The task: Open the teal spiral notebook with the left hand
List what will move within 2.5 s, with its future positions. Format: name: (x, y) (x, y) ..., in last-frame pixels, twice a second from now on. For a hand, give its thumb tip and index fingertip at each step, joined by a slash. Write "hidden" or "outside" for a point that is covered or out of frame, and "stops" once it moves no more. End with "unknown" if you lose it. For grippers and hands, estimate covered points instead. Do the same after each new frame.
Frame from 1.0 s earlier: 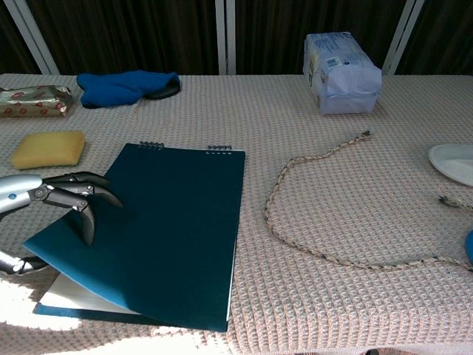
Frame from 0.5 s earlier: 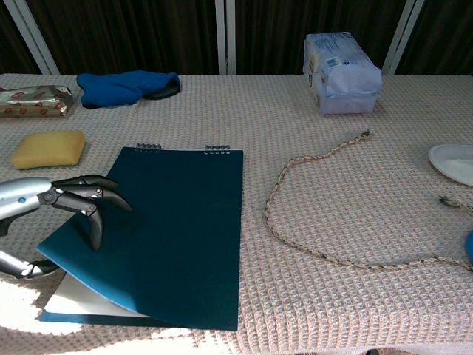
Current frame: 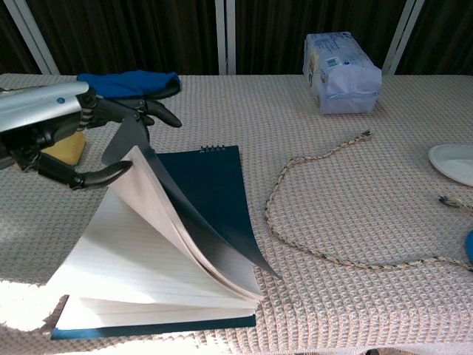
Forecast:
teal spiral notebook: (164, 235) (192, 194) (181, 188) (171, 195) (171, 207) (171, 207)
left five-fingered robot hand: (131, 163)/(146, 143) (208, 72)/(210, 61) (188, 46)/(188, 38) (153, 46)/(151, 37) outside (75, 65)/(78, 17)

